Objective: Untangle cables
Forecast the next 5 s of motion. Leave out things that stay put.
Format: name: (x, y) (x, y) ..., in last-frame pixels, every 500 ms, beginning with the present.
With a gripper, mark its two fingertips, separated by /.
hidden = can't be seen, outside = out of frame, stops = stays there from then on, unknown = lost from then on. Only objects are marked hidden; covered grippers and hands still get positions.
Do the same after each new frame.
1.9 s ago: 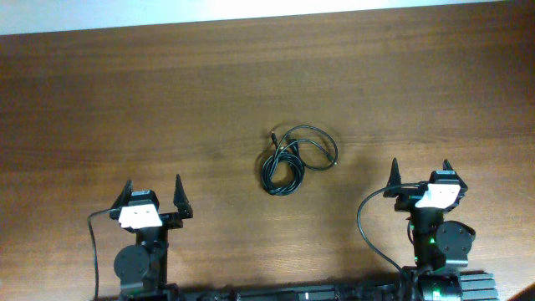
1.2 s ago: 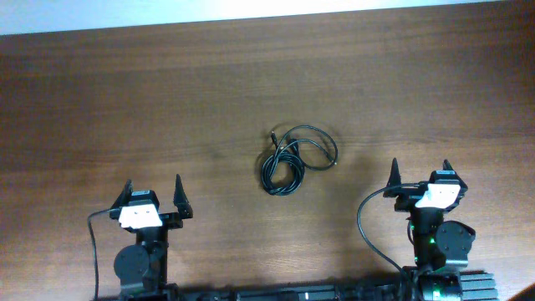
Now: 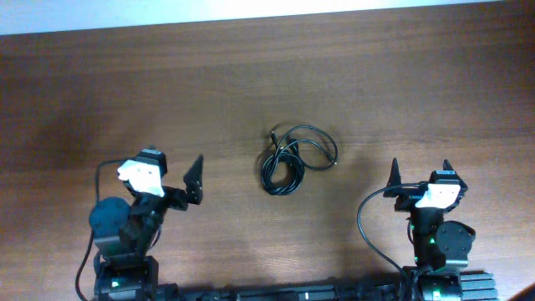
tangled black cables: (294, 161) (294, 161) (294, 161) (294, 161) (288, 161) (270, 160) (256, 160) (256, 160) (269, 147) (291, 125) (271, 129)
robot's left gripper: (154, 148)/(198, 156) (173, 170)/(211, 173) (207, 161)/(244, 168) (247, 166)/(269, 171) (256, 167)/(266, 170) (235, 173)/(235, 173) (223, 178)/(233, 175) (241, 146)/(271, 160) (257, 181)/(277, 173) (280, 131)/(307, 109) (269, 102)/(294, 129)

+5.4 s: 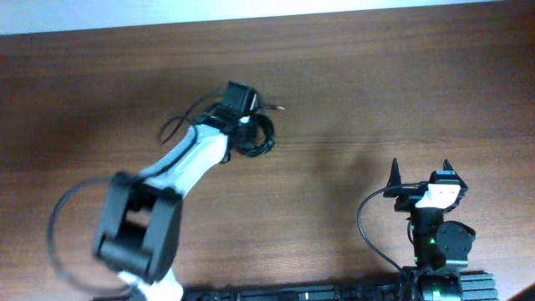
tangled black cables: (255, 131) (255, 153) (255, 154) (256, 143) (224, 125) (201, 141) (203, 149) (233, 151) (249, 154) (252, 170) (261, 159)
robot's left gripper: (242, 129)/(243, 130) (238, 126)/(270, 144) (255, 128)/(265, 143) (250, 142)/(251, 143) (211, 94)/(214, 95) (151, 145)/(155, 143) (170, 145)/(173, 143) (224, 140)/(227, 140) (219, 137)/(242, 141) (226, 152)/(244, 161) (237, 149)/(239, 150)
robot's right gripper: (396, 160)/(442, 161) (396, 160)/(442, 161) (396, 160)/(442, 161) (396, 160)/(442, 161) (383, 159)/(412, 162) (364, 168)/(385, 172) (302, 164)/(308, 163) (258, 144)/(263, 142) (261, 150)/(261, 150) (264, 164)/(264, 164) (274, 164)/(278, 152)

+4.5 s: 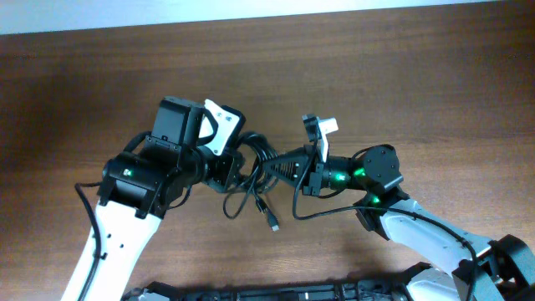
tangled black cables: (252, 170) (261, 159) (242, 134) (247, 134) (262, 139) (250, 137) (245, 137) (256, 152) (259, 156) (254, 158) (248, 165)
robot's left gripper: (226, 152)/(244, 161) (237, 149)/(239, 150) (227, 144)/(229, 143) (219, 130)/(222, 130) (248, 143)/(250, 145) (244, 139)/(247, 141) (228, 133)/(230, 135) (243, 137)/(252, 149) (221, 117)/(239, 133) (212, 120)/(213, 120) (161, 124)/(191, 110)
robot's right gripper: (264, 164)/(264, 164) (274, 164)/(278, 152) (244, 171)/(259, 159) (241, 183)/(241, 183) (257, 145)/(257, 145) (253, 139)/(257, 136) (277, 146)/(293, 120) (270, 149)/(270, 149) (271, 156)/(271, 155) (268, 162)/(268, 162) (269, 164)/(269, 164)

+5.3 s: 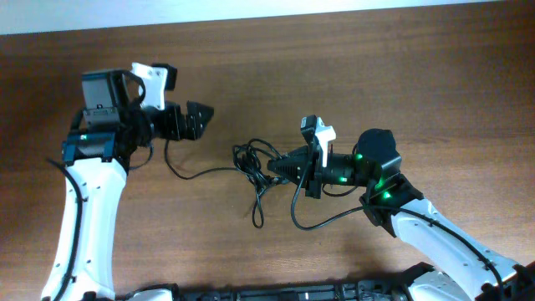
tangled black cables: (244, 169) (246, 164) (252, 157) (256, 157) (257, 164) (259, 172) (259, 174) (259, 174) (260, 173) (237, 143) (241, 145)
robot's left gripper: (178, 109)/(213, 112) (185, 107)/(211, 111) (200, 127)/(224, 136) (213, 142)/(234, 144) (236, 141)/(242, 141) (221, 108)/(238, 125) (237, 107)/(245, 131) (236, 118)/(244, 144) (256, 131)/(261, 151) (221, 112)/(221, 112) (210, 120)/(210, 120)
robot's right gripper: (269, 164)/(269, 164) (268, 153)/(268, 153) (269, 148)/(269, 148) (269, 150)/(269, 150) (270, 146)/(270, 145) (267, 159)/(267, 159) (267, 157)/(267, 157) (268, 155)/(268, 155) (268, 152)/(268, 152) (262, 161)/(274, 142) (240, 169)/(264, 157)

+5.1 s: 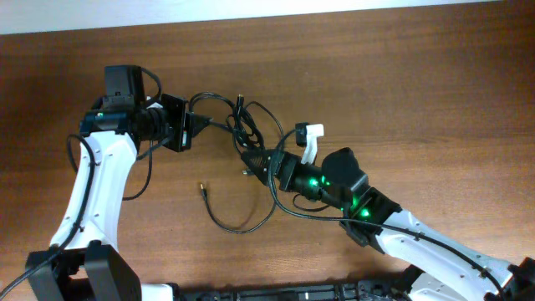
tangled black cables: (243, 146) (250, 150) (249, 150) (248, 150) (248, 149) (248, 149) (266, 149) (257, 150) (250, 150) (251, 143) (247, 125)
robot's left gripper: (210, 120)/(210, 120) (215, 136)/(215, 136) (213, 135)/(213, 135) (212, 136)/(212, 136) (212, 132)/(212, 132) (213, 132)/(213, 132) (229, 144)/(229, 144) (195, 133)/(195, 133) (198, 137)/(198, 137) (190, 118)/(190, 118) (190, 83)/(190, 83)
robot's right gripper: (243, 156)/(262, 160) (259, 142)/(268, 162) (242, 153)/(259, 175) (241, 158)/(258, 179) (247, 154)/(263, 174) (247, 154)/(264, 174) (272, 151)/(276, 157) (324, 137)/(334, 144) (253, 146)/(260, 151) (254, 171)/(254, 171) (305, 149)/(305, 149)

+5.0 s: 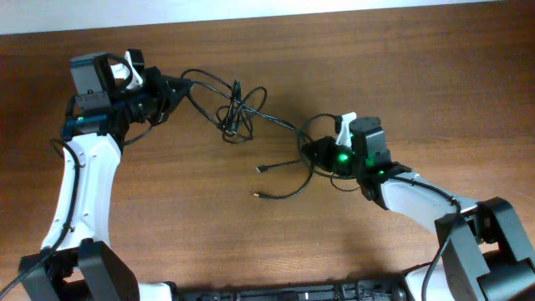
tangled black cables: (247, 125) (262, 128) (265, 130) (261, 133) (268, 135) (285, 137) (304, 139) (299, 143) (291, 138) (283, 134) (293, 121)
robot's left gripper: (190, 83)/(190, 83) (189, 85)/(189, 85) (185, 92)/(185, 92) (185, 92)/(185, 92) (189, 93)/(189, 93) (162, 81)/(162, 81) (144, 90)/(144, 90) (168, 116)/(201, 99) (200, 124)/(229, 106) (249, 113)/(267, 123) (256, 136)/(271, 142)
robot's right gripper: (305, 149)/(305, 149) (392, 131)/(393, 132) (378, 129)/(398, 146) (291, 127)/(320, 126) (242, 122)/(278, 123) (341, 135)/(350, 138) (384, 136)/(403, 147) (291, 149)/(318, 140) (253, 105)/(253, 105) (261, 78)/(261, 78) outside

